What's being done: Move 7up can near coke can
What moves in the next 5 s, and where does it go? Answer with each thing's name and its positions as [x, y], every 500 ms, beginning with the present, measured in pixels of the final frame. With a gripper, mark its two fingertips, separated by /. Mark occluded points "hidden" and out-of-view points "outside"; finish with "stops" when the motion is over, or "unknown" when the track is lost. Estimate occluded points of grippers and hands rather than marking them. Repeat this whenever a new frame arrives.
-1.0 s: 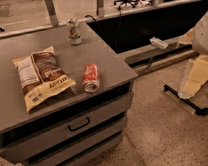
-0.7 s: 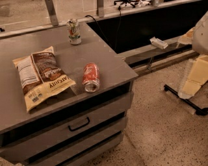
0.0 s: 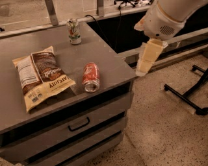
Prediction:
robot gripper: [140, 74]/[135, 28] [109, 56]/[110, 17] [99, 45]/[102, 9] [98, 44]/[102, 9] [92, 42]/[102, 11] [83, 37]/[96, 10] [76, 35]/[90, 10] [71, 35]/[85, 12] [70, 38]/[83, 14] [68, 39]/[80, 14] [67, 37]/[79, 16]

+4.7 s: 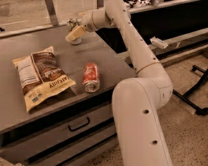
white and green 7up can: [74, 32] [75, 32] [76, 31] [77, 32] [76, 35] [76, 39] [78, 46] [80, 51] [82, 51] [86, 50] [88, 50]
robot gripper: [67, 39]/[79, 15] [68, 36]/[78, 17] [68, 34]/[77, 19] [69, 34]/[76, 21] [69, 37]/[77, 23] [69, 42]/[77, 26] [70, 48]/[78, 32] [72, 53]/[81, 37] [73, 53]/[82, 37] [74, 56]/[85, 33] [77, 61]/[91, 30]

